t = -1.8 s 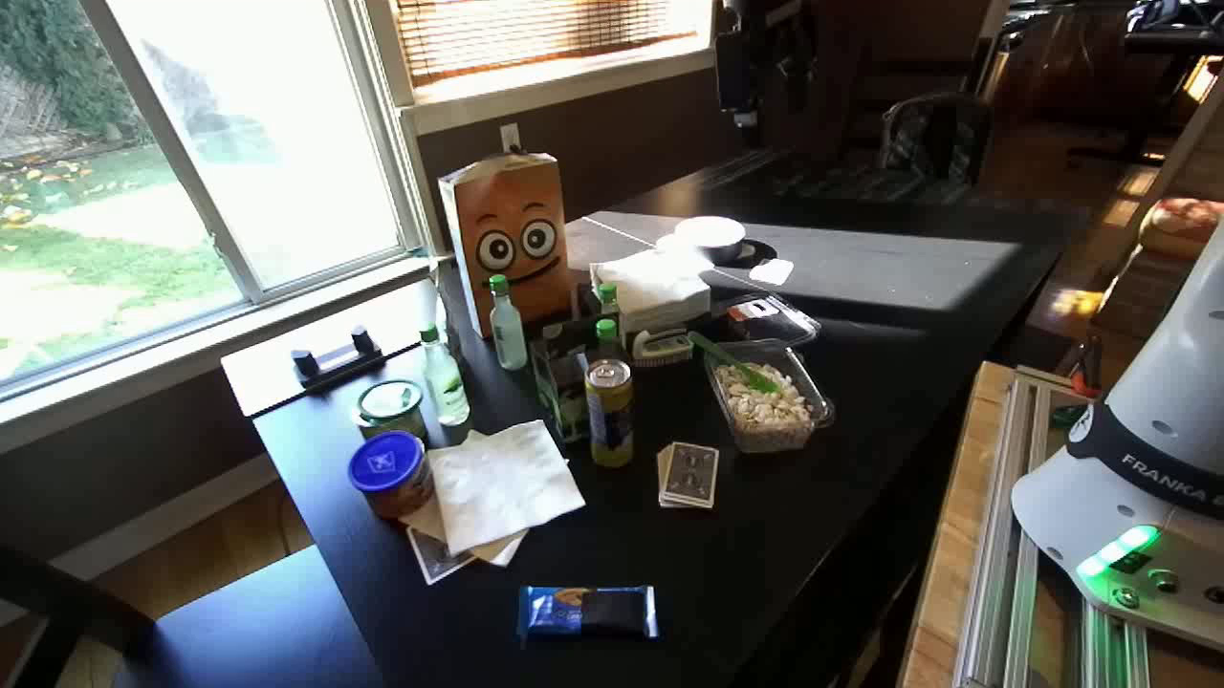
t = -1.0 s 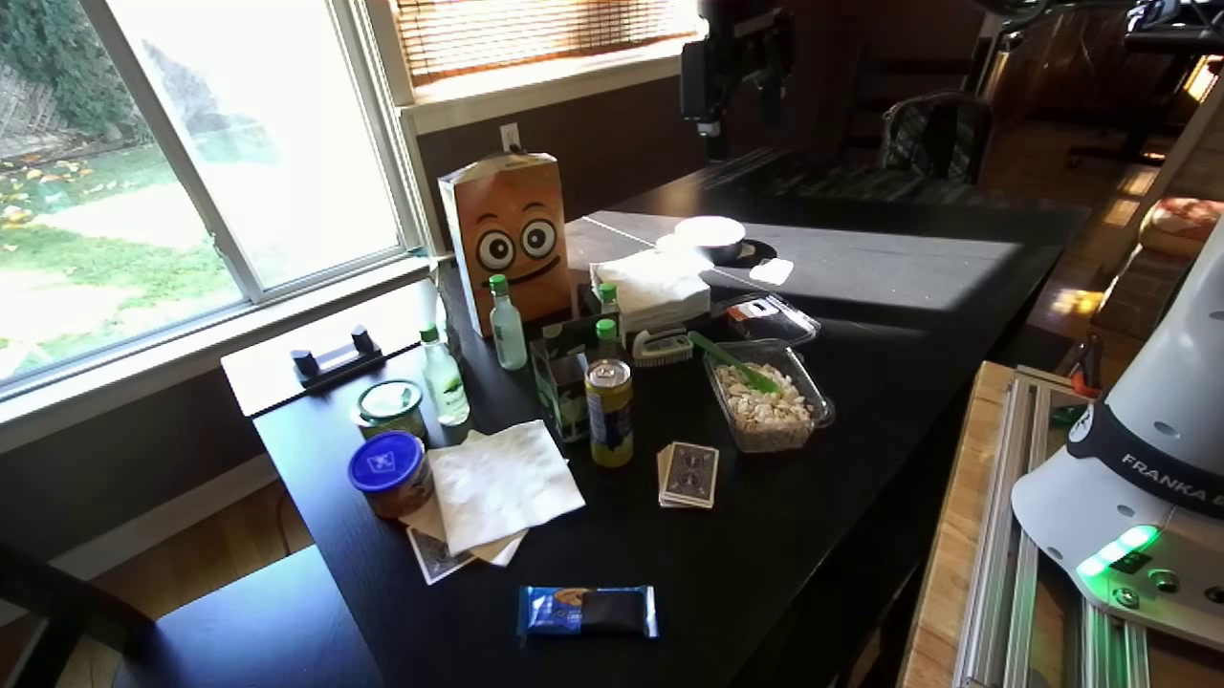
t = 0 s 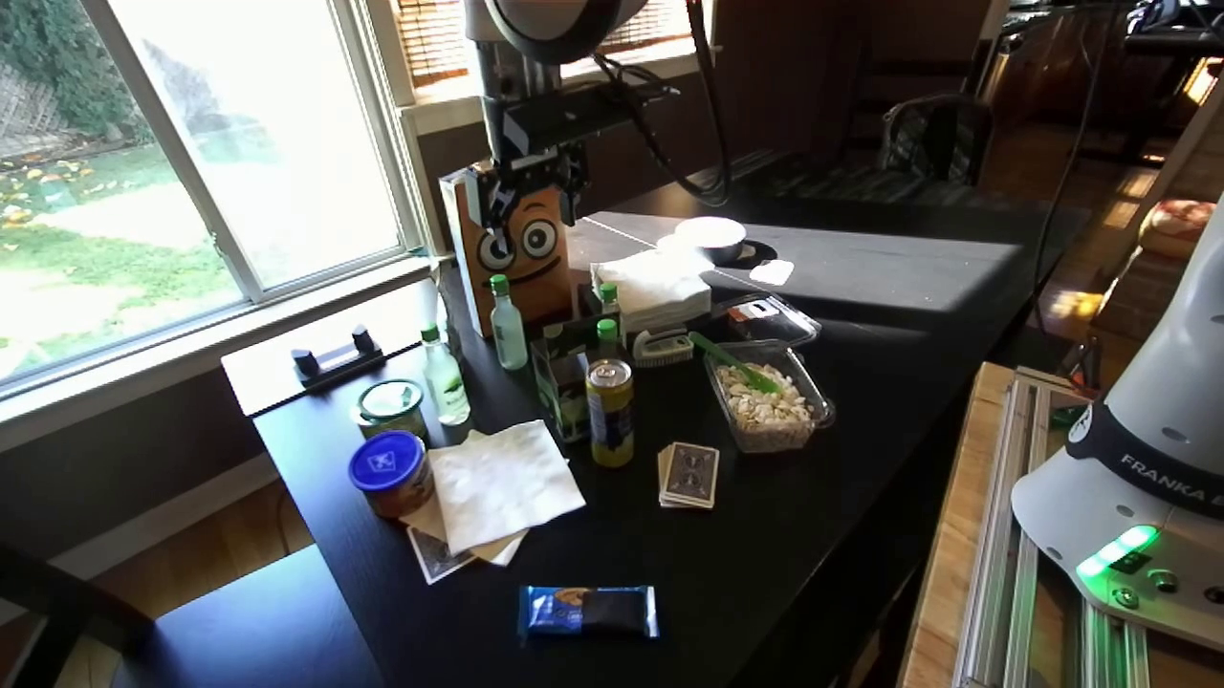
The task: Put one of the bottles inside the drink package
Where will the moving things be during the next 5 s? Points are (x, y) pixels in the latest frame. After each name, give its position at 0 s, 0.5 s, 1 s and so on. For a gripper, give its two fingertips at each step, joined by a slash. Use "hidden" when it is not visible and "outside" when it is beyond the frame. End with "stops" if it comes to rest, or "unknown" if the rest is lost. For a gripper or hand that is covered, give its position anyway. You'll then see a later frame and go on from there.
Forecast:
clear bottle with green cap: (507, 327) (507, 327) (507, 327) (507, 327) (507, 327) (507, 327) (507, 327) (507, 327) (510, 325) (507, 308) (508, 252)
gripper: (566, 222)/(509, 248) (564, 218)/(506, 244) (562, 220)/(504, 244) (528, 238)/(472, 259) (513, 252)/(461, 274) (536, 269)/(488, 293) (535, 288)/(492, 307) (527, 289)/(485, 303) (517, 295)/(496, 302) (510, 286)/(494, 291) (511, 219)/(494, 224)

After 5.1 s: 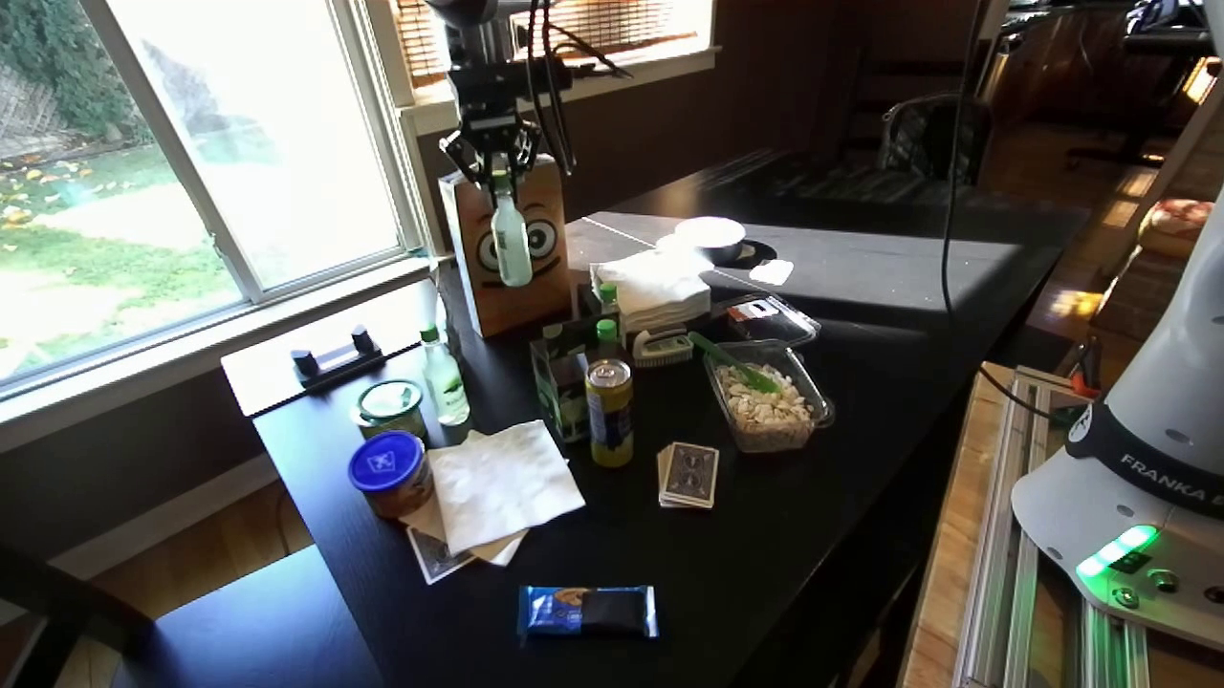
clear bottle with green cap: (509, 233) (545, 239) (542, 267) (535, 282) (528, 288) (529, 288) (536, 286) (539, 293) (541, 303) (538, 310) (539, 326)
gripper: (514, 200)/(497, 204) (549, 196)/(531, 201) (549, 237)/(530, 242) (539, 232)/(519, 235) (534, 244)/(514, 247) (537, 251)/(518, 254) (541, 249)/(522, 254) (544, 257)/(525, 262) (547, 267)/(529, 273) (543, 271)/(524, 277) (544, 289)/(526, 295)

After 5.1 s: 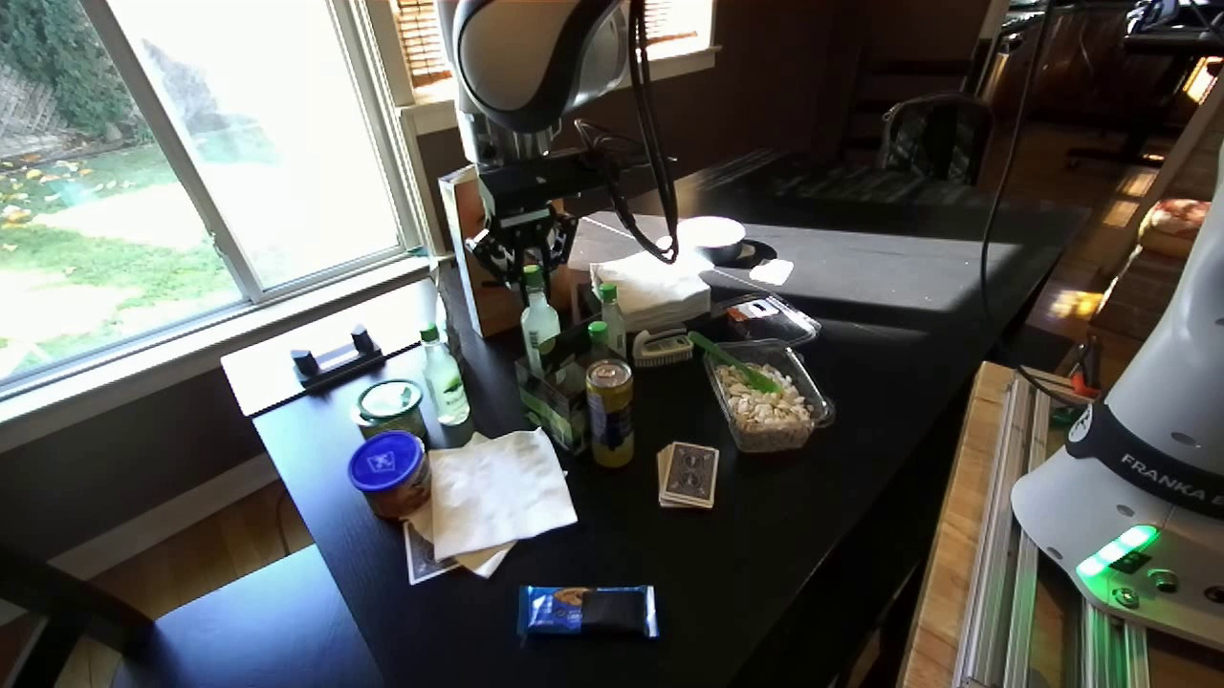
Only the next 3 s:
clear bottle with green cap: (539, 331) (538, 351) (537, 369) (533, 367) (531, 368) (533, 378) (534, 378)
gripper: (545, 295)/(527, 302) (545, 323)/(525, 329) (542, 336)/(523, 341) (534, 326)/(515, 332) (535, 336)/(517, 342) (540, 338)/(512, 347) (538, 294)/(478, 310)

